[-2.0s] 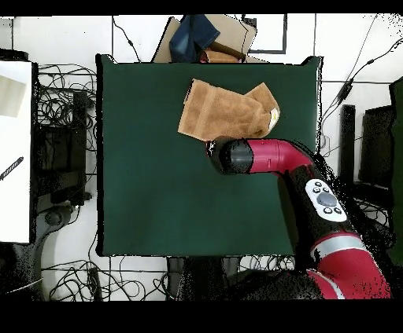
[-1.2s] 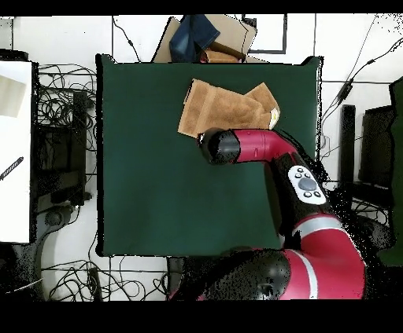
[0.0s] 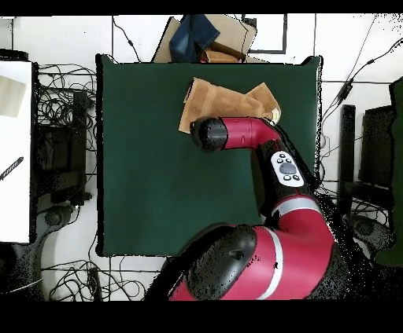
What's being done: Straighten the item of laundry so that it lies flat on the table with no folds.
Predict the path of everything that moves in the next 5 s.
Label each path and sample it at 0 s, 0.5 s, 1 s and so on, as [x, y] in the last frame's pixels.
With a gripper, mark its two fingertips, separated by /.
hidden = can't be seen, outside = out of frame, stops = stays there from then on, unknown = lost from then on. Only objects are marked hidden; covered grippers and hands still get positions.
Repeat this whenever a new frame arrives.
gripper: [200, 125]/[211, 123] [201, 123]/[212, 122] [211, 121]/[211, 121] [209, 121]/[211, 121] [203, 121]/[213, 120] [202, 122]/[213, 120] [202, 121]/[213, 119] [203, 119]/[213, 117] [212, 114]/[212, 114] [212, 113]/[212, 113] [214, 123]/[214, 123]

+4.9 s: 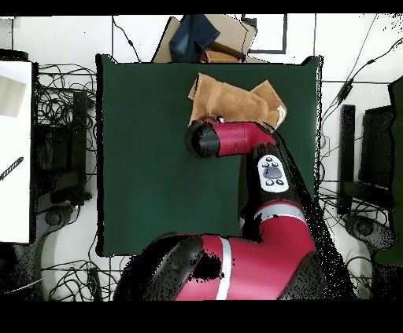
tan towel: [234, 109] [240, 121] [240, 128] [240, 135] [235, 145] [230, 153] [227, 157] stops
gripper: [212, 119]/[212, 119] [223, 142]/[223, 142] [226, 157]/[226, 157] [223, 164]/[223, 164] [217, 176]/[217, 176] [216, 187]/[216, 187] [208, 186]/[220, 185] [206, 187]/[218, 186] [197, 178]/[210, 176] [198, 160]/[210, 159] [199, 148]/[211, 147]

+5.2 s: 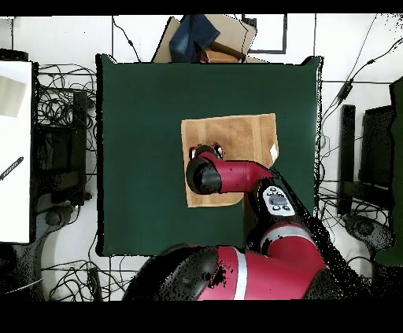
gripper: [201, 144]/[213, 142] [204, 128]/[215, 126] [211, 115]/[222, 113] [216, 111]/[227, 111] [216, 113]/[228, 113] [217, 106]/[230, 105] [220, 104]/[232, 103] [216, 111]/[228, 110] [208, 123]/[220, 122] [200, 127]/[211, 125] [201, 123]/[212, 121]

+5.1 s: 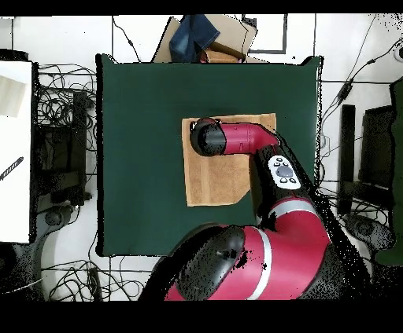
tan towel: [226, 156] [226, 155] [226, 153] [226, 153] [215, 144] [198, 132] [196, 131] [192, 131] [178, 130] [171, 131] [171, 131]
gripper: [201, 123]/[212, 121] [202, 120]/[212, 118] [209, 116]/[209, 116] [208, 115]/[208, 115] [187, 112]/[187, 112] [160, 107]/[160, 107] [164, 108]/[164, 108] [160, 109]/[160, 109] [139, 116]/[139, 116] [132, 120]/[132, 120] [129, 119]/[139, 119]

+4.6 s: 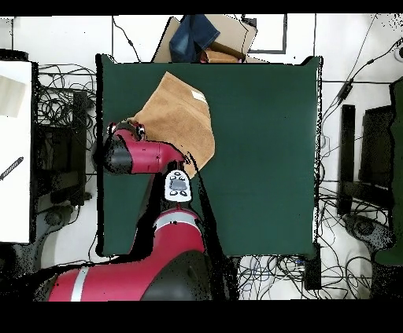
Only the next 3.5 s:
gripper: [133, 120]/[135, 120] [129, 117]/[142, 118] [136, 114]/[149, 115] [183, 108]/[195, 111] [206, 110]/[218, 113] [192, 119]/[204, 120] [190, 127]/[201, 128] [193, 122]/[205, 122]

